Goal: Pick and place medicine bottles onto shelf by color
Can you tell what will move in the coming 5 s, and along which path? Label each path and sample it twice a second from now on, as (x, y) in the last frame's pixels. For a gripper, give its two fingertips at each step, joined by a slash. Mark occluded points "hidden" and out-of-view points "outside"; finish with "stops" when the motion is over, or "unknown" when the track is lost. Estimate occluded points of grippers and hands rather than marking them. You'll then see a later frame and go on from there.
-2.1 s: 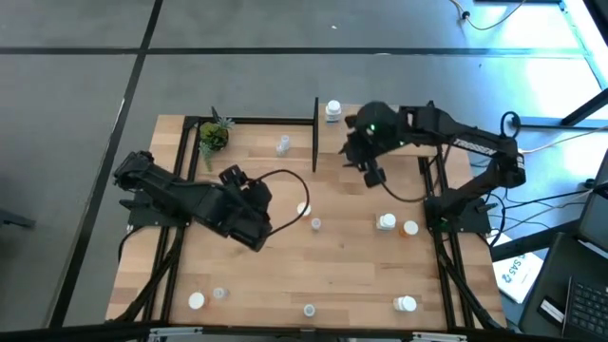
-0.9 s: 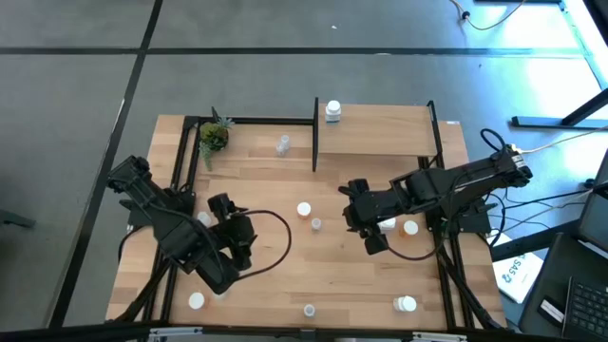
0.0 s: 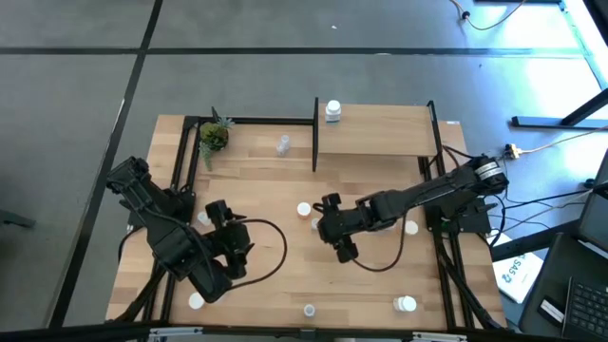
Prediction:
robot's left gripper: (246, 218)/(254, 243) (246, 218)/(253, 243) (245, 219)/(252, 242) (247, 220)/(253, 244) (247, 221)/(254, 245) (247, 221)/(254, 245) (247, 222)/(254, 245) (247, 222)/(254, 246) (248, 222)/(255, 246) (251, 215)/(260, 238) (253, 210)/(262, 232)
robot's right gripper: (323, 239)/(319, 223) (316, 231)/(318, 215) (318, 232)/(318, 216) (315, 230)/(315, 215) (316, 231)/(315, 216) (315, 233)/(314, 219) (315, 231)/(314, 222) (316, 228)/(315, 219) (333, 200)/(334, 190) (349, 143)/(354, 135) (353, 121)/(360, 116)

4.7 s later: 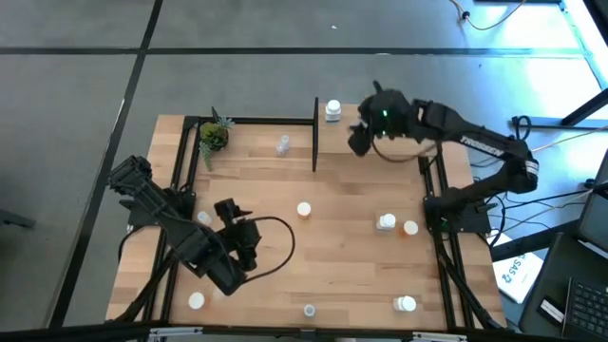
robot's left gripper: (252, 213)/(261, 236) (253, 209)/(262, 232) (253, 209)/(262, 231) (253, 209)/(262, 232) (253, 209)/(262, 232) (253, 209)/(262, 232) (252, 212)/(261, 234) (249, 220)/(258, 243) (256, 227)/(264, 250) (272, 223)/(279, 245) (287, 217)/(292, 238)
robot's right gripper: (350, 126)/(357, 119) (352, 119)/(359, 114) (349, 117)/(355, 112) (347, 117)/(354, 111) (347, 115)/(356, 108) (347, 113)/(356, 105) (339, 133)/(344, 121) (342, 196)/(340, 182) (352, 225)/(351, 210) (366, 213)/(369, 199) (374, 214)/(377, 200)

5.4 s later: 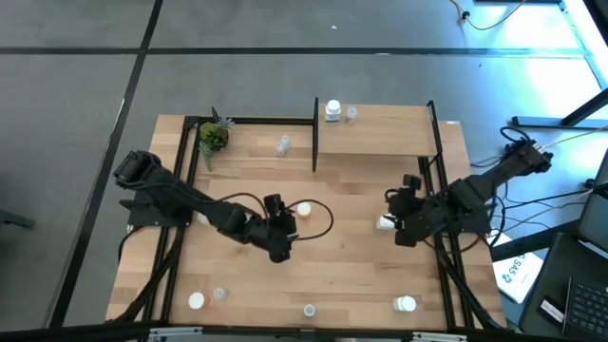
robot's right gripper: (385, 217)/(387, 203) (385, 217)/(387, 203) (395, 234)/(395, 220) (406, 231)/(407, 218) (405, 231)/(406, 218) (409, 234)/(411, 221) (412, 235)/(415, 221) (410, 239)/(415, 219) stops

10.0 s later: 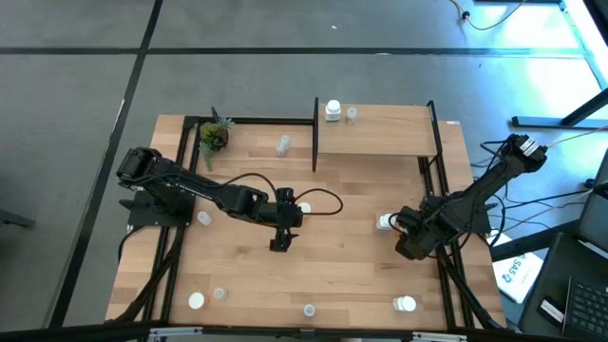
orange pill bottle with white cap: (409, 229) (409, 225) (409, 204) (394, 165) (377, 144) hidden hidden hidden hidden hidden hidden
robot's left gripper: (301, 213)/(299, 234) (301, 213)/(298, 234) (301, 213)/(299, 234) (314, 206)/(313, 228) (308, 198)/(308, 222) (305, 194)/(306, 218) (304, 189)/(306, 213) (303, 187)/(305, 211) (302, 180)/(305, 203) stops
robot's right gripper: (400, 237)/(406, 226) (405, 229)/(412, 218) (402, 207)/(410, 197) (389, 166)/(398, 156) (368, 139)/(376, 131) (371, 124)/(380, 116) (369, 120)/(378, 113) (369, 120)/(378, 113) (369, 120)/(378, 112) (367, 117)/(377, 108) (371, 121)/(379, 109)

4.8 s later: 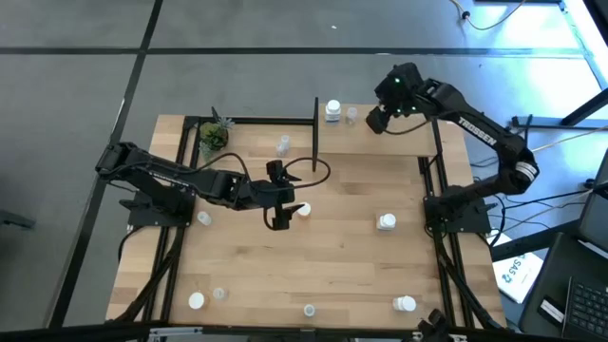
robot's left gripper: (302, 181)/(304, 204) (301, 179)/(304, 202) (300, 177)/(303, 200) (299, 173)/(303, 196) (299, 173)/(303, 196) (299, 173)/(303, 196) (296, 173)/(301, 195) (294, 181)/(298, 203) (291, 207)/(293, 230) (275, 234)/(275, 258) (266, 251)/(265, 275)
robot's right gripper: (370, 113)/(379, 103) (375, 132)/(377, 127) (374, 142)/(374, 141) (374, 131)/(374, 130) (373, 126)/(373, 126) (371, 125)/(371, 125) (370, 134)/(370, 134) (375, 171)/(375, 171) (392, 211)/(392, 211) (389, 230)/(389, 230) (376, 244)/(375, 237)

